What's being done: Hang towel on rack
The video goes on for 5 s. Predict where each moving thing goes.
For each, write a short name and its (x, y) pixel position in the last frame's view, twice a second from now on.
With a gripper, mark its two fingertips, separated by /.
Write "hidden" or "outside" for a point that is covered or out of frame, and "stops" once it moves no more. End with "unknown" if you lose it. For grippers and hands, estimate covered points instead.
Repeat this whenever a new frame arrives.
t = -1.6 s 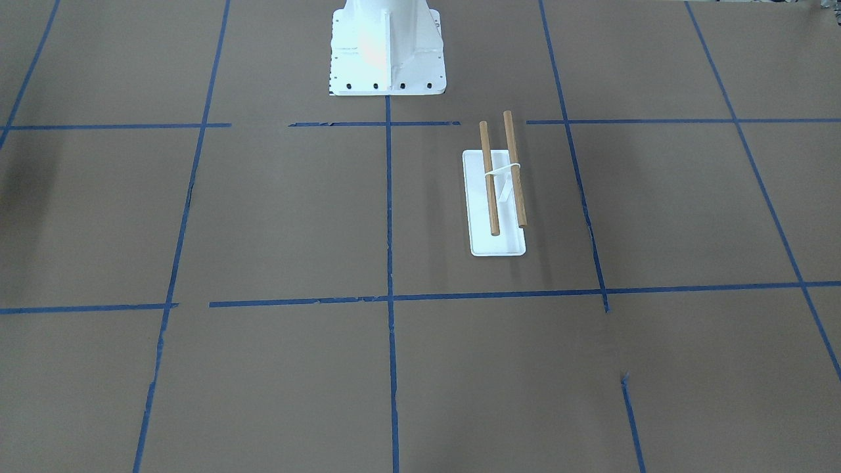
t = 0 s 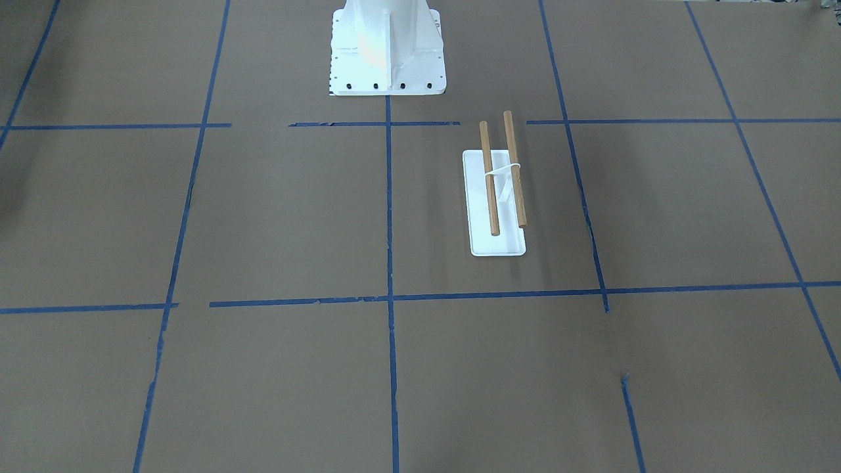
purple towel: hidden hidden hidden (74, 260) (202, 238) (281, 209) (340, 177) (373, 160) stops
robot's left gripper: outside outside outside outside (762, 213)/(713, 196) (590, 189)/(548, 187) (506, 180)/(470, 189) (465, 165)/(433, 179) (445, 150)/(415, 165) (435, 144)/(408, 160) (419, 152)/(417, 153)
robot's right gripper: outside outside outside (15, 239)/(13, 240) (183, 211)/(182, 212) (284, 182)/(282, 183) (355, 136)/(354, 137) (376, 125)/(375, 126) stops

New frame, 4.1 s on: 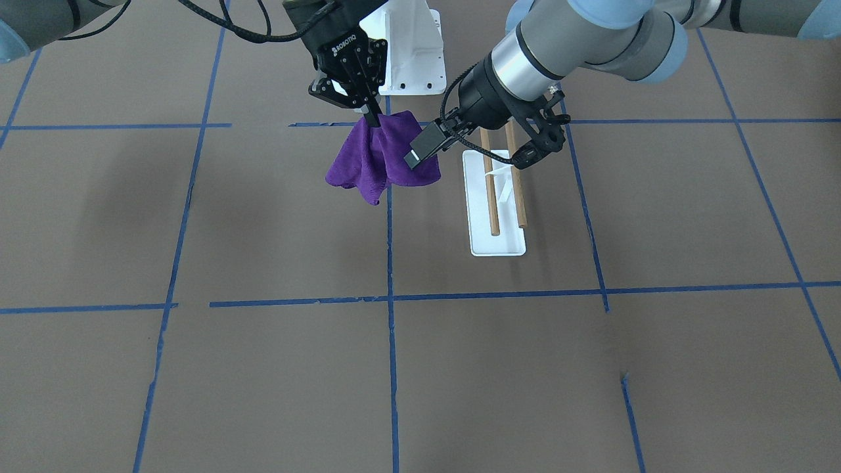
purple towel: (381, 156) (380, 156) (378, 156) (406, 164) (445, 174) (484, 184) (496, 188) stops
robot's left gripper: (442, 148)/(412, 164) (433, 146)/(409, 160) (418, 152)/(417, 152) (430, 152)/(429, 153) (473, 156)/(472, 156) (533, 161)/(532, 161) (580, 173)/(578, 173) (607, 179)/(579, 180) (731, 201)/(682, 191) outside/(830, 180) outside
robot's right gripper: (379, 125)/(378, 125) (380, 124)/(379, 125) (378, 125)/(377, 125) (371, 128)/(360, 136) (329, 139)/(280, 165) (261, 187)/(202, 211) (179, 217)/(117, 244) (142, 226)/(77, 251) (21, 224)/outside outside outside

